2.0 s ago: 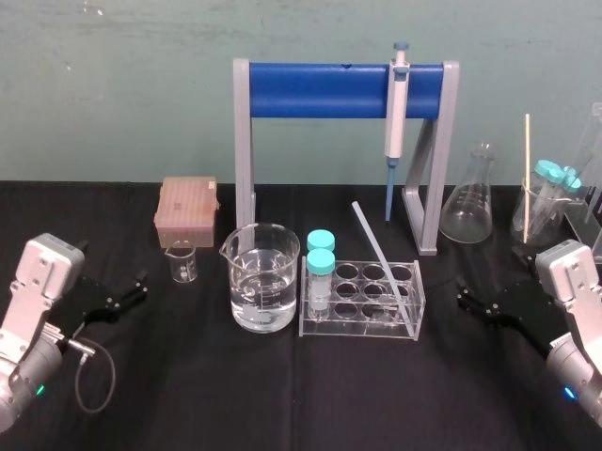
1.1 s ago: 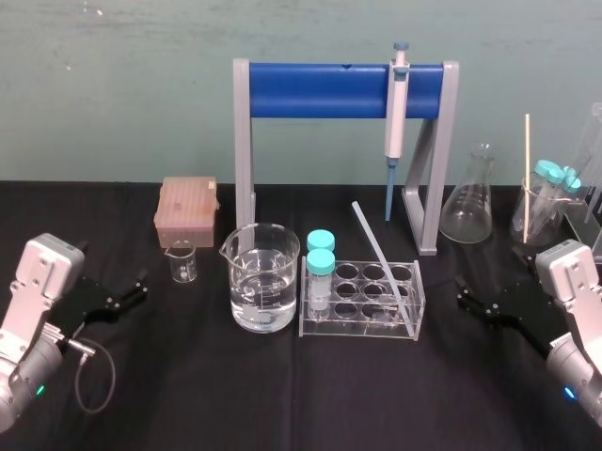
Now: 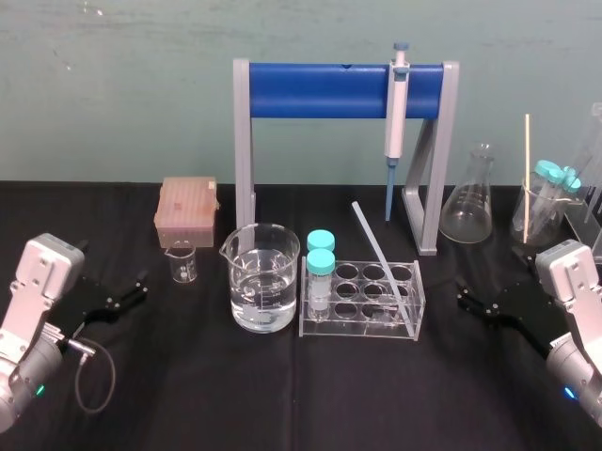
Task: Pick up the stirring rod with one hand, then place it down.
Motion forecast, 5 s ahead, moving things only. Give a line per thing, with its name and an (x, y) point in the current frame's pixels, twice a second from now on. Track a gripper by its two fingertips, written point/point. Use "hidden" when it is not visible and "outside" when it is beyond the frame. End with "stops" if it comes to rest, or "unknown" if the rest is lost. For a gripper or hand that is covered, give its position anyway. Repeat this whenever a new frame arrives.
white translucent stirring rod: (384, 269) (384, 269) (384, 269) (384, 269) (384, 269) (384, 269) (384, 269) (385, 268) (386, 267) (388, 225) (400, 169)
robot's right gripper: (457, 282)/(508, 255) (457, 282)/(508, 255) (439, 242)/(490, 212) (387, 221)/(429, 187) (347, 239)/(383, 206) (343, 243)/(377, 213) (344, 243)/(376, 215) (351, 237)/(368, 222) (362, 232)/(365, 229) (364, 198)/(368, 195) (390, 111)/(395, 107)

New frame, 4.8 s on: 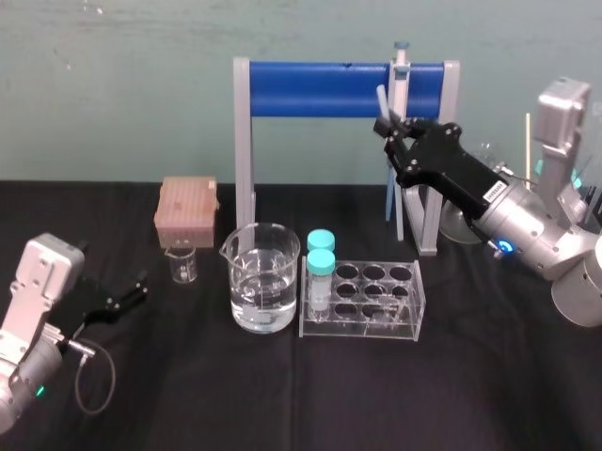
white translucent stirring rod: (392, 163) (412, 178) (417, 195) (416, 194) (416, 193) (416, 193) (416, 193) (416, 193) (416, 193) (416, 193) (412, 202)
robot's right gripper: (376, 124)/(380, 121) (400, 144)/(404, 140) (405, 161)/(410, 157) stops

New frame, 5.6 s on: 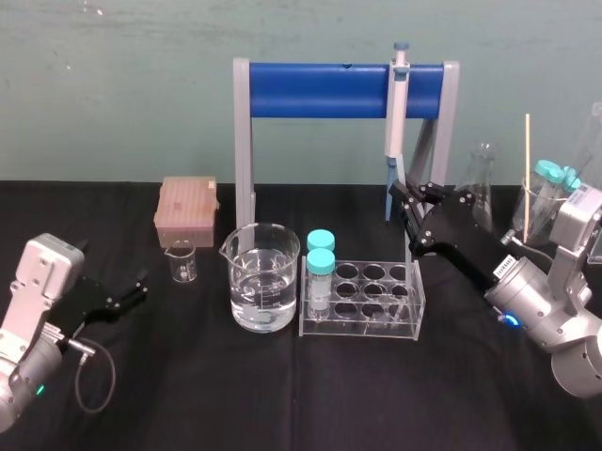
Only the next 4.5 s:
white translucent stirring rod: (405, 220) (399, 235) (395, 247) (392, 254) (387, 263) (384, 268) stops
robot's right gripper: (393, 187)/(396, 183) (385, 200)/(388, 197) (380, 216)/(383, 213) (380, 217)/(383, 215) (372, 220)/(385, 208) (363, 227)/(392, 200) (367, 209)/(405, 176) (481, 121)/(539, 109) (497, 197)/(549, 200) (498, 194)/(550, 196)

